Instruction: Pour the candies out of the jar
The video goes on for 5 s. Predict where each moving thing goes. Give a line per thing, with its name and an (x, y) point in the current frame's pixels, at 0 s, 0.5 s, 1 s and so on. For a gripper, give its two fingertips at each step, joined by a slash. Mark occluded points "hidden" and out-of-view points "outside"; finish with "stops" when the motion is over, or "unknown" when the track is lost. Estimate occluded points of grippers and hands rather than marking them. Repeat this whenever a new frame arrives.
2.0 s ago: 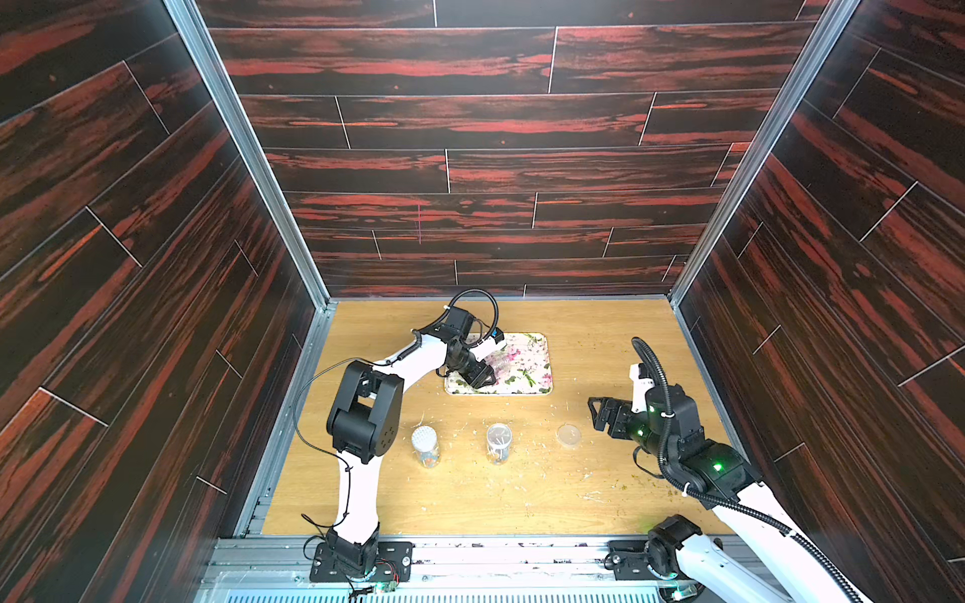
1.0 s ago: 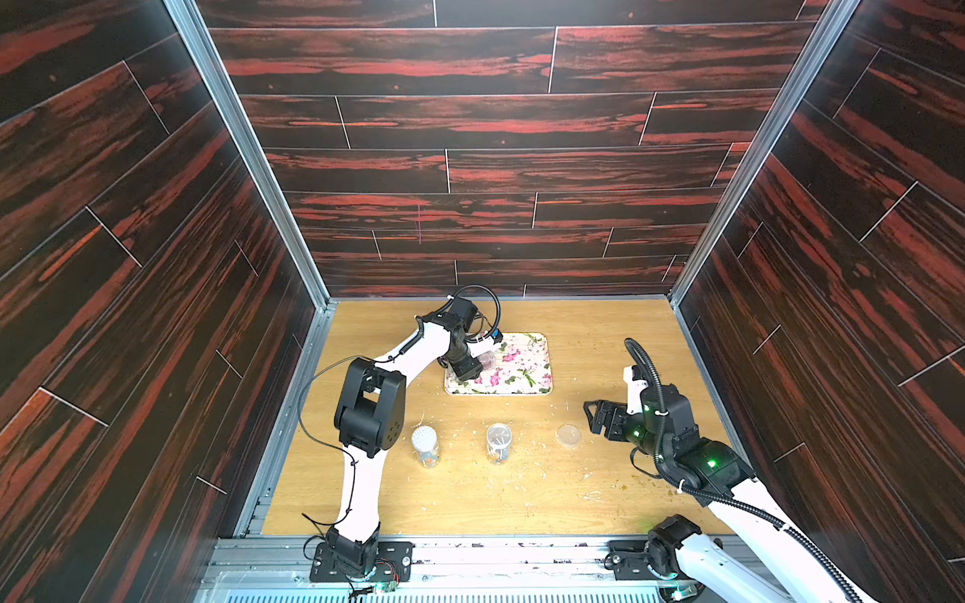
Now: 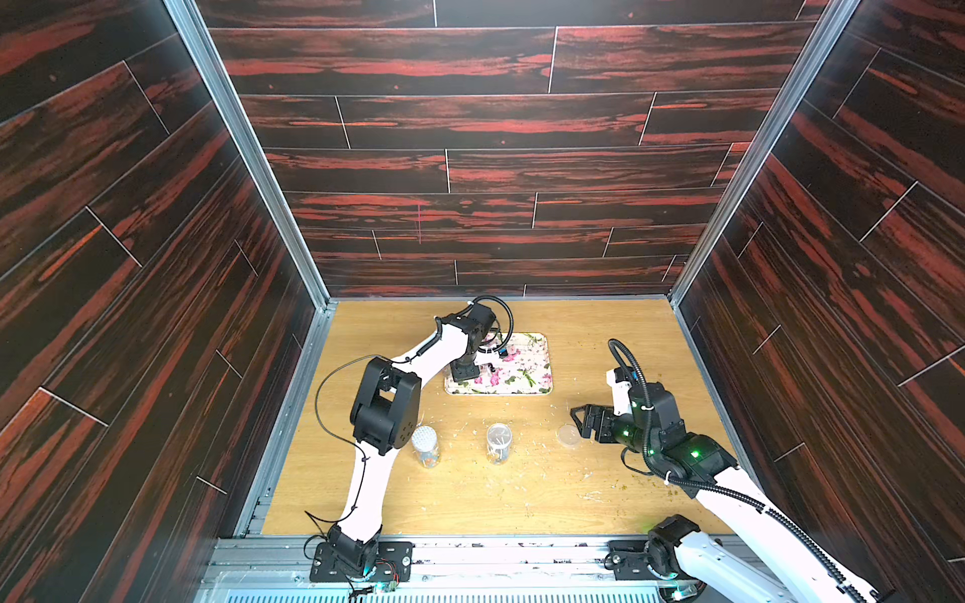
robot's left gripper: (458, 360)/(462, 378) (460, 354)/(462, 373) (458, 359)/(457, 379) (457, 353)/(456, 373) (460, 350)/(458, 370) (461, 347)/(459, 367) (466, 341)/(464, 362) (468, 341)/(466, 361) (467, 352)/(466, 373) (463, 357)/(462, 377) (473, 343)/(475, 364)

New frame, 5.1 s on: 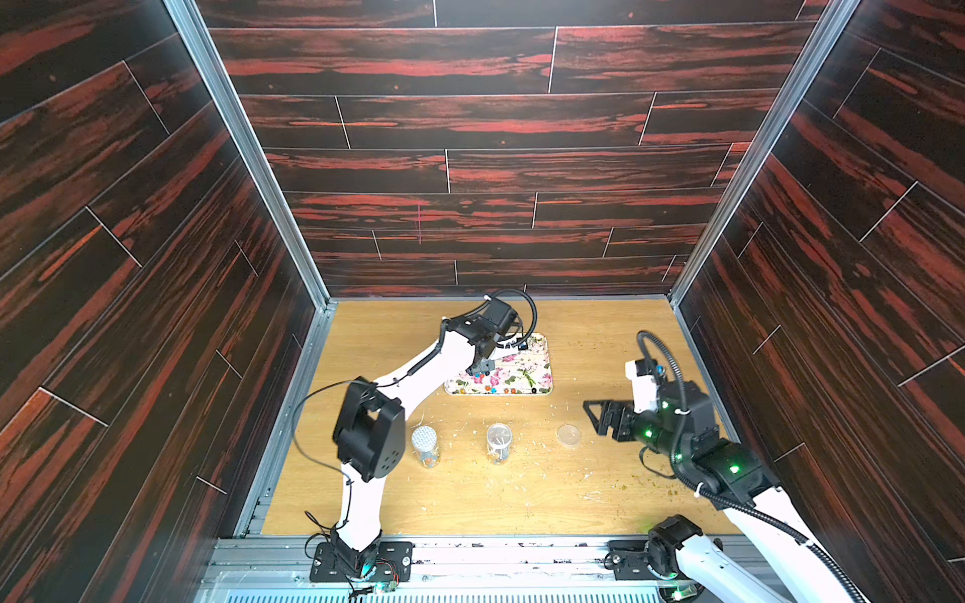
clear plastic jar: (485, 360) (495, 352) (520, 347) (540, 350) (545, 361) (550, 368) (553, 371) (554, 370) (556, 368) (583, 369) (593, 390)
robot's left gripper: (474, 342)/(477, 363) (485, 332)/(495, 353) (514, 339)/(525, 362) (531, 345)/(541, 369) (535, 355)/(544, 380) (543, 360)/(549, 386) (545, 363)/(551, 389) (544, 355)/(552, 398) (512, 349)/(529, 396) (474, 367)/(501, 408) (472, 378)/(500, 416)
robot's right gripper: (584, 404)/(615, 404) (595, 357)/(612, 363) (579, 343)/(586, 348) (570, 348)/(574, 352) (567, 353)/(570, 357) (566, 362)/(569, 365) (567, 367)/(568, 367) (567, 369)/(568, 370) (569, 369)/(570, 369) (605, 359)/(607, 359) (608, 381)/(610, 381)

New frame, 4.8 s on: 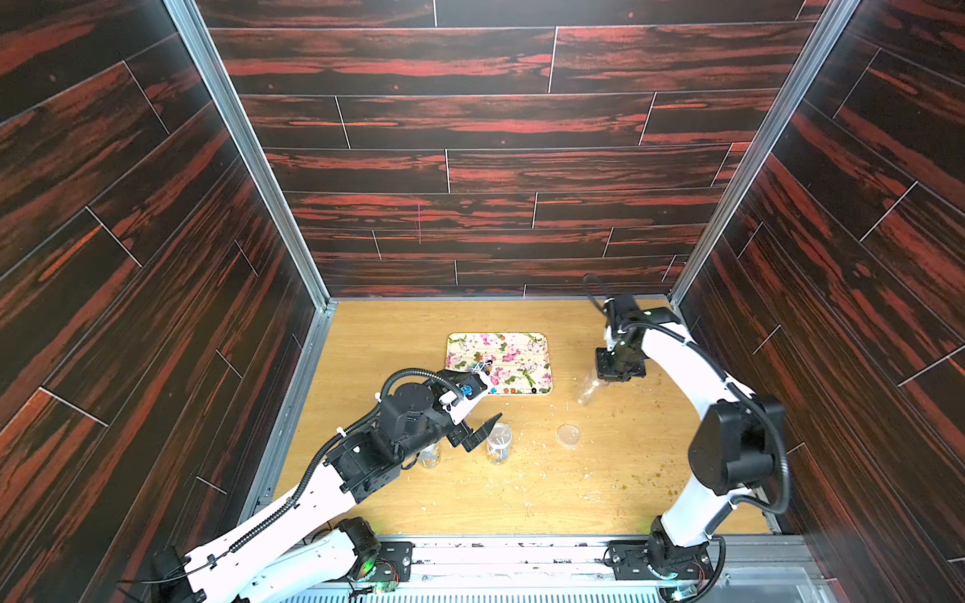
clear plastic jar: (499, 443) (499, 443) (499, 443) (499, 443) (499, 443) (499, 443) (499, 443) (499, 443) (503, 438) (518, 413) (512, 395)
round clear jar lid: (499, 434) (499, 434) (499, 434) (499, 434) (499, 434) (499, 434) hidden hidden hidden hidden (525, 381)
robot's left gripper: (471, 376)/(499, 415) (472, 379)/(500, 418) (474, 382)/(502, 419) (463, 378)/(496, 408) (415, 366)/(459, 379) (405, 378)/(449, 388) (402, 382)/(446, 392) (401, 385)/(445, 395) (410, 386)/(453, 399) (449, 387)/(484, 413) (487, 374)/(508, 412)
robot's right gripper: (608, 379)/(610, 379) (607, 385)/(609, 384) (600, 386)/(610, 385) (595, 355)/(617, 355) (537, 416)/(565, 407) (491, 431)/(520, 418) (481, 436)/(510, 423) (487, 441)/(511, 429) (492, 438)/(513, 428) (518, 395)/(539, 390) (517, 376)/(535, 370)

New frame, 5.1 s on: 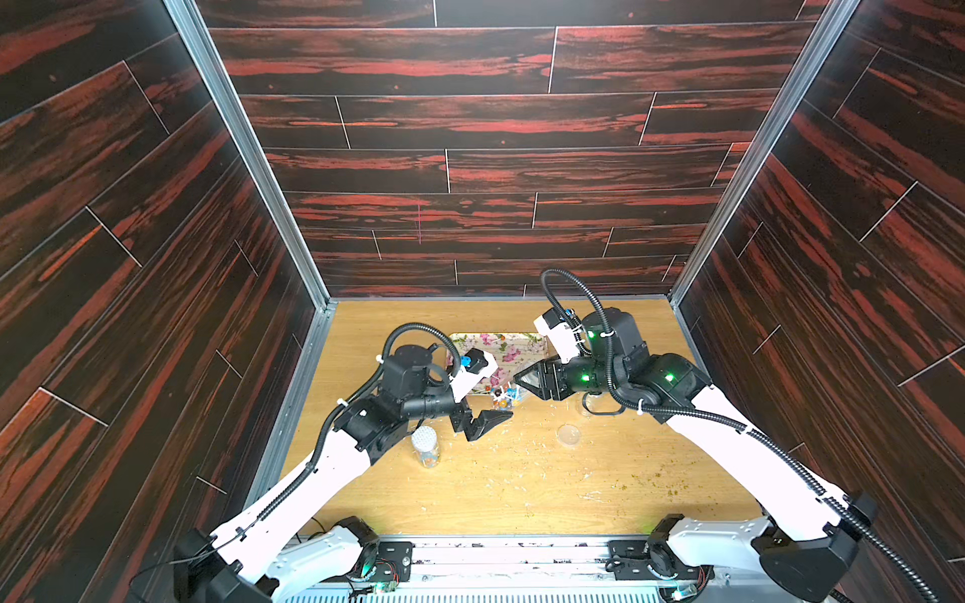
robot's left gripper: (493, 374)/(511, 414) (505, 381)/(516, 421) (514, 389)/(521, 419) stops

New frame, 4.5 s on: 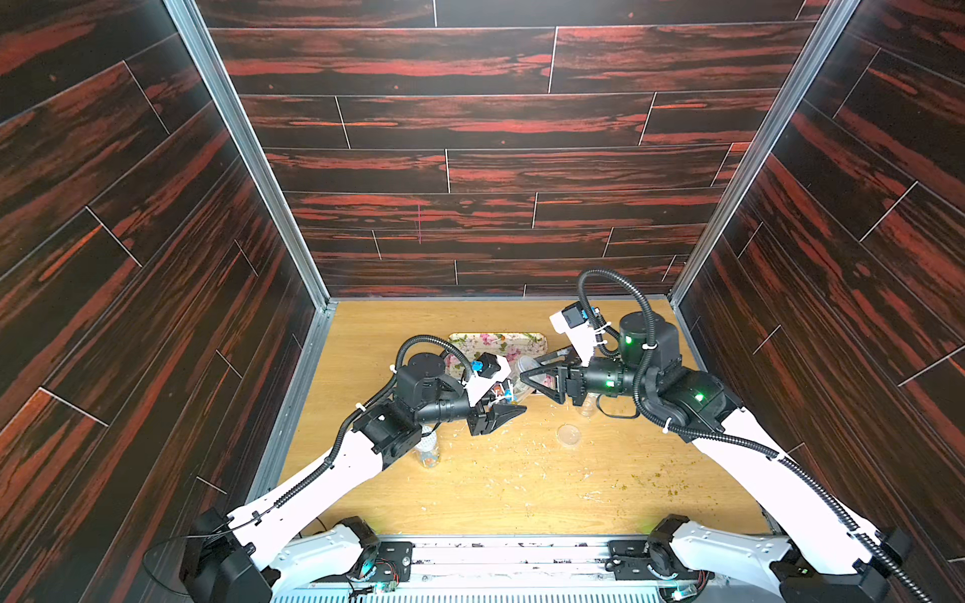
robot's right gripper: (522, 376)/(532, 364) (528, 390)/(536, 359) (536, 369)/(560, 359) (522, 362)/(549, 364) (519, 366)/(543, 368) (521, 370)/(538, 370) (524, 379)/(537, 367) (532, 387)/(540, 365) (532, 391)/(546, 363) (535, 373)/(556, 359) (527, 358)/(548, 358)

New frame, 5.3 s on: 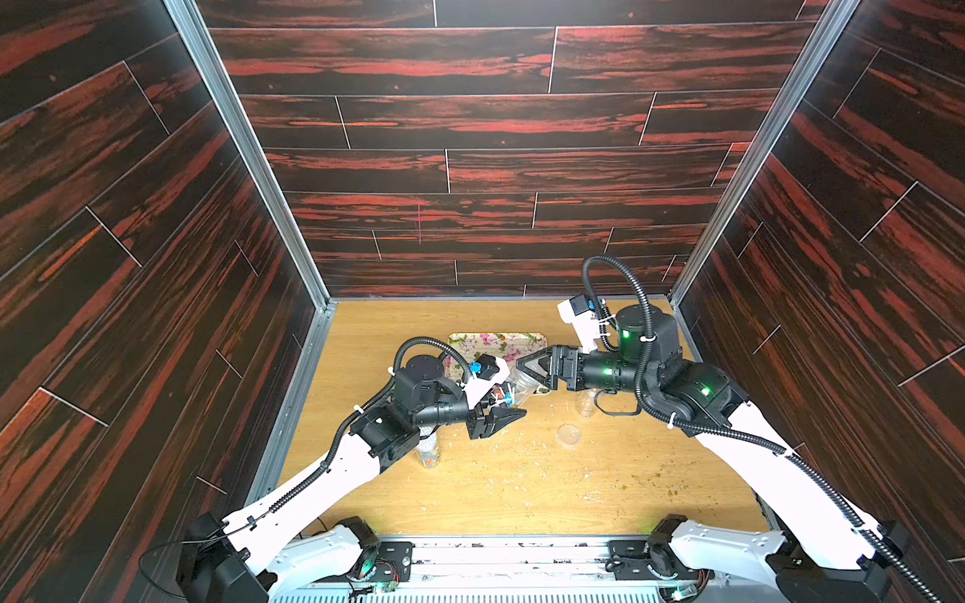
round clear jar lid: (528, 369) (528, 370) (528, 371) (536, 367) (547, 362) (559, 386) (566, 441) (565, 467) (564, 475) stops
robot's right gripper: (518, 363)/(539, 363) (514, 366)/(533, 365) (517, 369)/(532, 368) (519, 366)/(534, 364) (527, 349)/(542, 346) (558, 376)/(576, 374) (559, 438)/(577, 439) (556, 461)/(576, 463) (552, 460)/(577, 464) (550, 428)/(581, 434) (565, 409)/(602, 416)

